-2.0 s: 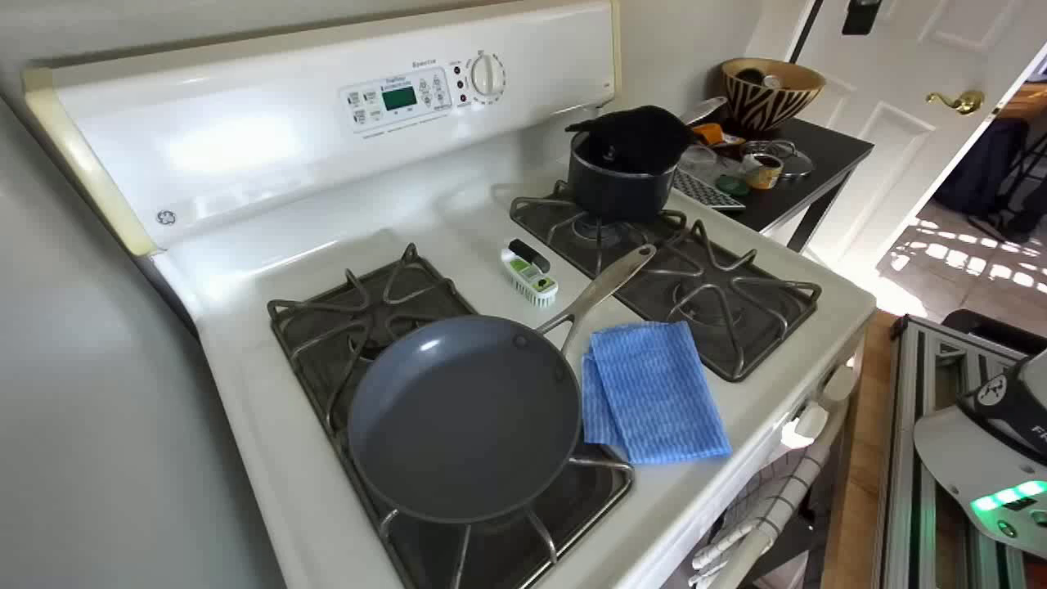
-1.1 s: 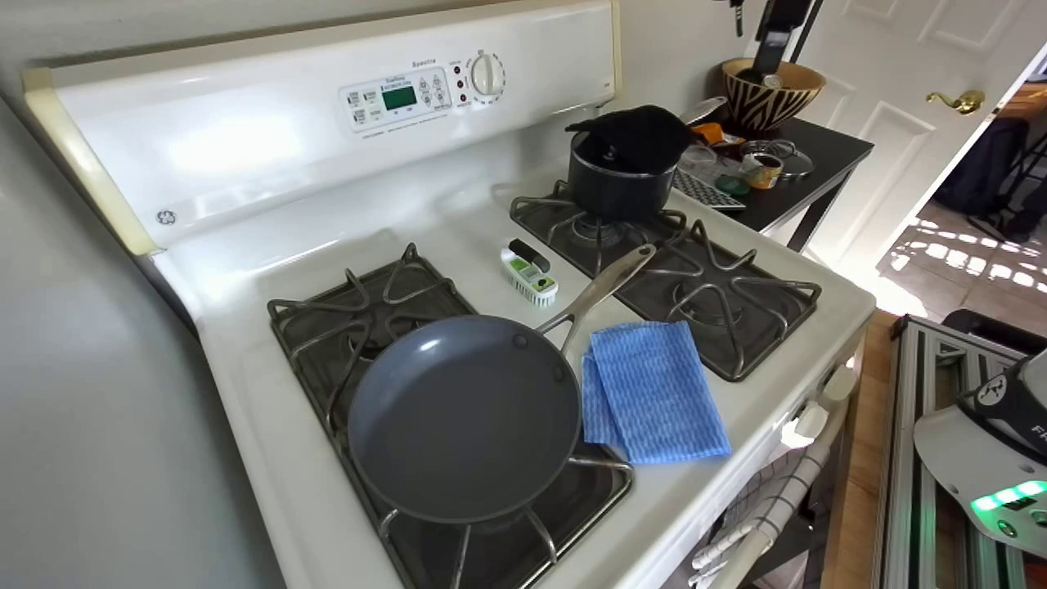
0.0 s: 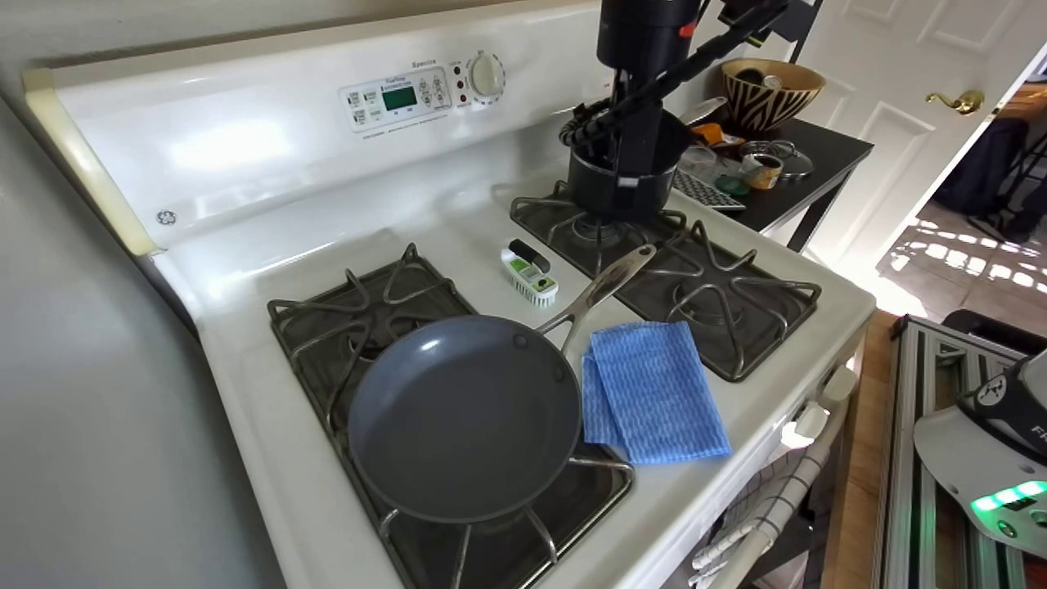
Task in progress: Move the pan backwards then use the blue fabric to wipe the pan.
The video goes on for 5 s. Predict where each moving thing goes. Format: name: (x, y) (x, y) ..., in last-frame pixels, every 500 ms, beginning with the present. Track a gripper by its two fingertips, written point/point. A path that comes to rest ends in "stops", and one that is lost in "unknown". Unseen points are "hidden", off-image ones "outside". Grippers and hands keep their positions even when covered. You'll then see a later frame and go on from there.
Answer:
gray frying pan: (473, 411) (473, 411) (473, 411) (473, 411) (473, 411) (469, 409) (463, 402) (457, 392) (450, 376) (441, 361) (438, 354)
gripper: (617, 162)/(622, 204) (564, 170)/(560, 211) (508, 238)/(497, 280) (483, 296)/(473, 339) (463, 319)/(459, 335) (460, 323)/(459, 325) (461, 323)/(461, 323) (461, 311)/(461, 311) (462, 297)/(462, 297) (462, 286)/(462, 286) (459, 286)/(459, 286)

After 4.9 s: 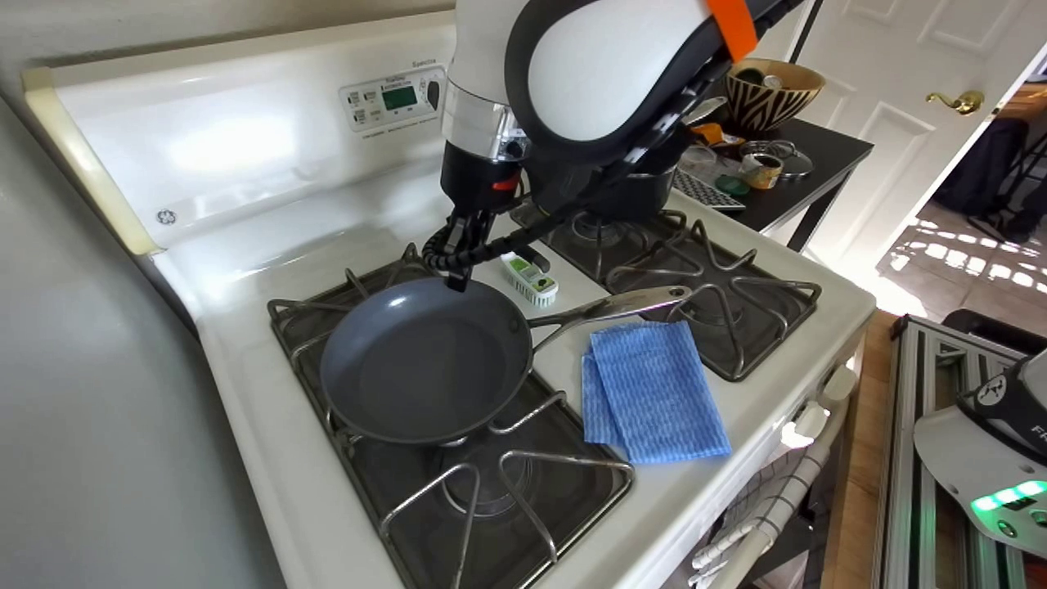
gray frying pan: (440, 357) (425, 335) (409, 313) (397, 298) stops
gripper: (459, 286)/(459, 286) (458, 265)/(458, 265) (442, 248)/(442, 248) (428, 247)/(428, 247) (440, 236)/(418, 253) (445, 194)/(403, 222) (468, 182)/(428, 212) (471, 183)/(431, 214) (469, 193)/(425, 231) (577, 229)/(554, 289) (639, 262)/(658, 330)

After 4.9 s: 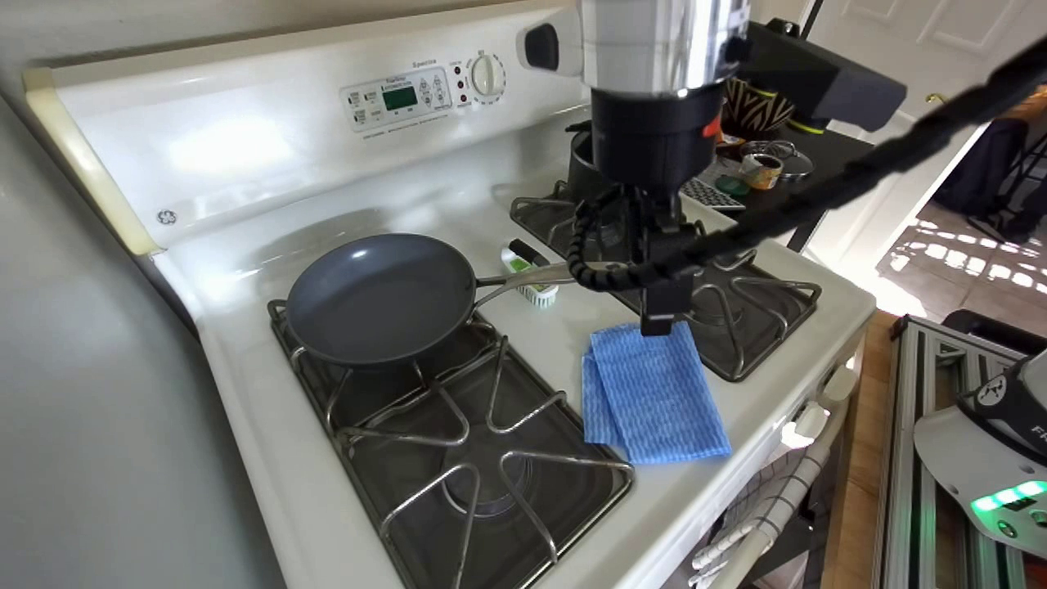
blue striped cloth: (651, 394) (651, 394) (651, 394) (651, 394) (651, 394) (651, 394) (651, 396) (649, 397) (645, 395) (643, 394) (623, 368)
gripper: (636, 258)/(653, 326) (635, 259)/(653, 326) (641, 273)/(667, 344) (643, 313)/(664, 385) (657, 327)/(672, 396) (646, 306)/(654, 370) (641, 328)/(643, 387) (642, 345)/(645, 403) (638, 366)/(640, 392) (646, 391)/(646, 392) (617, 346)/(617, 347)

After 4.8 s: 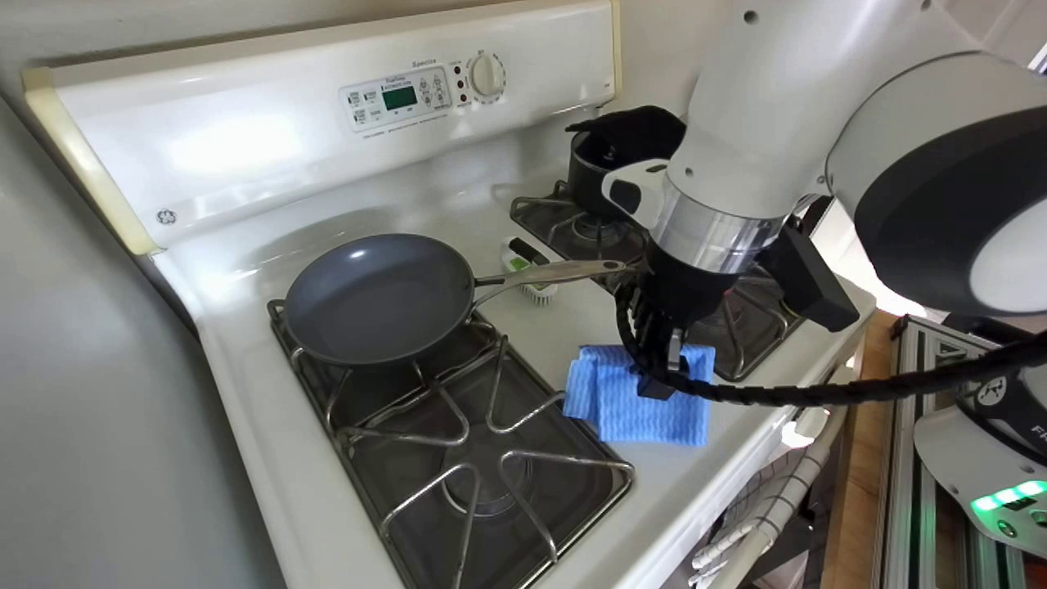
blue striped cloth: (641, 393) (595, 331) (548, 269) (498, 223) (440, 219) (382, 273) (387, 290) stops
gripper: (637, 375)/(637, 376) (568, 282)/(568, 283) (517, 213)/(517, 214) (512, 207)/(511, 208) (443, 209)/(443, 209) (385, 248)/(381, 255) (371, 238)/(345, 278) (377, 232)/(346, 286) (395, 273)/(385, 293) (415, 293)/(415, 293) (420, 311)/(420, 311)

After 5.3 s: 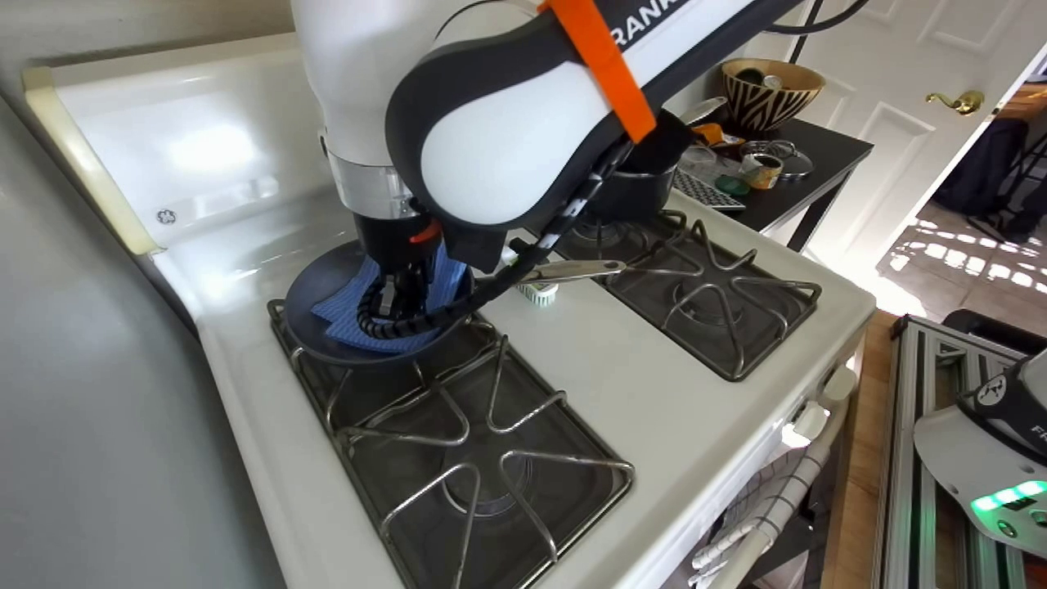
gripper: (417, 323)/(417, 323) (392, 337)/(392, 337) (363, 336)/(363, 336) (356, 317)/(356, 317) (366, 308)/(366, 308) (391, 319)/(391, 319) (380, 333)/(380, 333) (352, 324)/(352, 324) (363, 308)/(363, 308) (397, 323)/(397, 323) (372, 335)/(372, 335)

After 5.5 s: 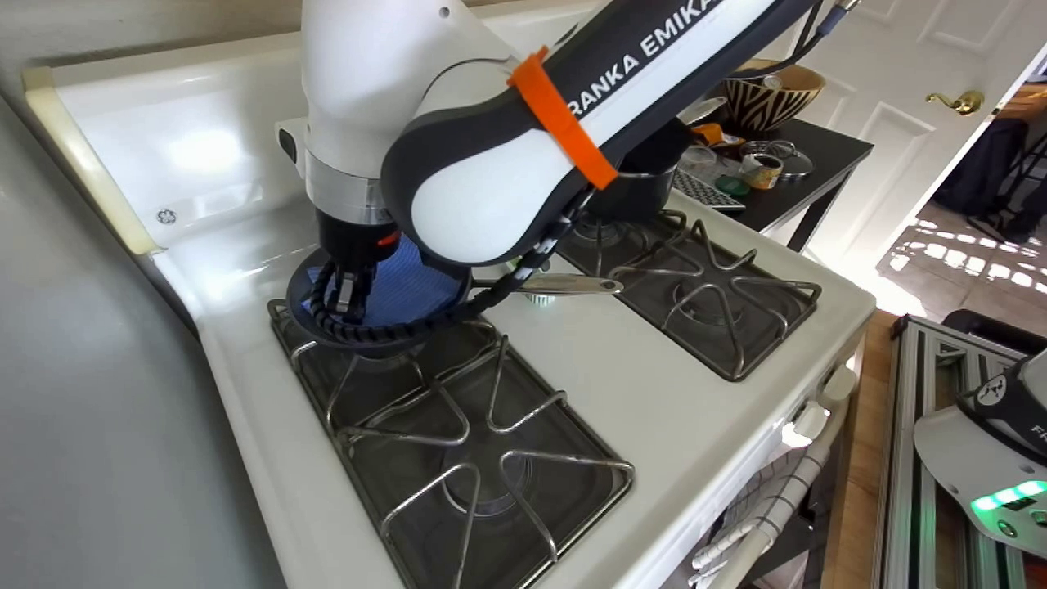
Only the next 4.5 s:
blue striped cloth: (378, 285) (387, 280) (392, 284) (391, 287) (390, 288) (392, 288) (393, 287) (395, 285) (389, 275) (371, 254)
gripper: (355, 317)/(355, 317) (371, 307)/(371, 307) (383, 322)/(383, 322) (376, 322)/(376, 322) (371, 311)/(368, 320) (391, 270)/(379, 314) (408, 261)/(393, 314) (412, 277)/(401, 314) (405, 291)/(404, 295) (389, 275)/(389, 275)

